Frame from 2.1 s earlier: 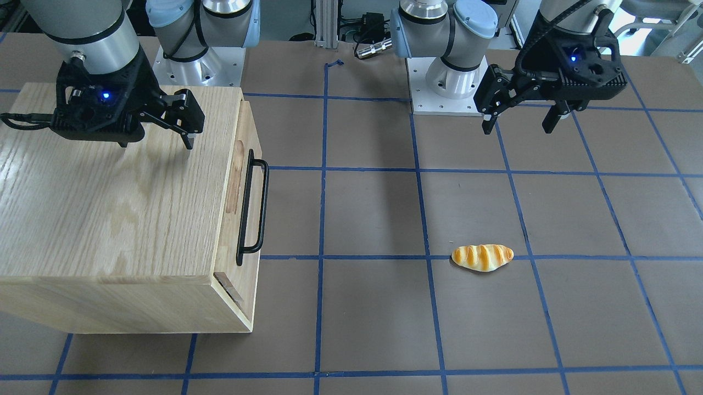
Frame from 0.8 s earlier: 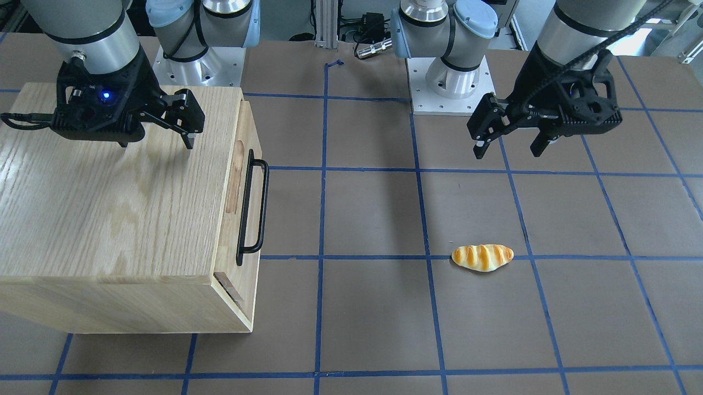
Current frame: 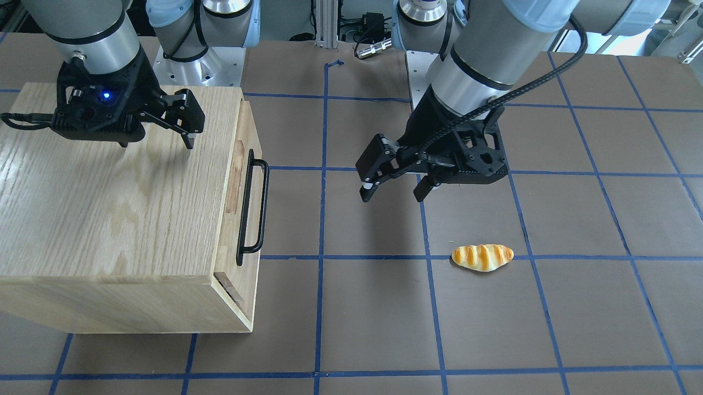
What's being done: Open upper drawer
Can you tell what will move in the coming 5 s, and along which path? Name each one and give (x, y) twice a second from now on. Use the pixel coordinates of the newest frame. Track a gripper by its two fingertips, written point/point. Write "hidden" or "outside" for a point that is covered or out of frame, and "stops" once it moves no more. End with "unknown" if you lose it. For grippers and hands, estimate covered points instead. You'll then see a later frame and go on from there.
wooden upper drawer with black handle: (168, 201) (168, 201) (168, 201) (168, 201) (168, 201) (168, 201) (169, 201) (178, 201) (202, 201) (224, 201) (243, 201)
robot's left gripper: (414, 200)/(364, 201) (341, 209)/(291, 211) (315, 218)/(265, 219) (303, 217)/(254, 217) (303, 218)/(254, 218) (304, 218)/(256, 217) (306, 219)/(258, 217) (312, 222)/(263, 220) (333, 232)/(286, 231) (352, 236)/(305, 237) (370, 237)/(326, 240)

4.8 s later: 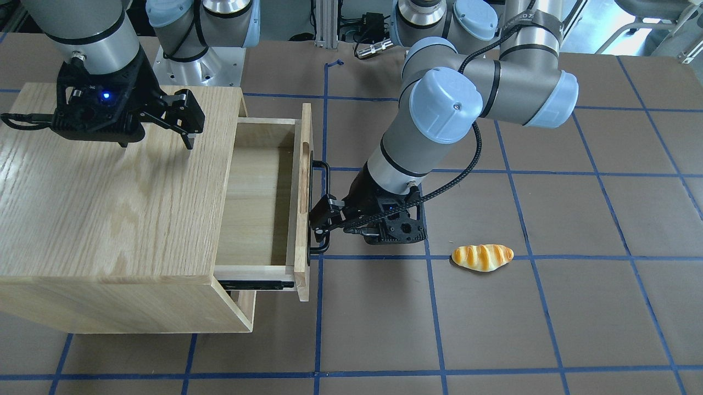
wooden upper drawer with black handle: (237, 201) (251, 201) (263, 201) (275, 201) (281, 201) (287, 201) stops
robot's left gripper: (363, 238)/(318, 240) (378, 235)/(335, 238) (391, 231)/(348, 236) (401, 228)/(359, 235) (409, 226)/(368, 233) (413, 221)/(372, 228) (436, 207)/(397, 215) (509, 160)/(468, 171) (548, 144)/(500, 153) (556, 147)/(501, 147) (561, 151)/(506, 151)

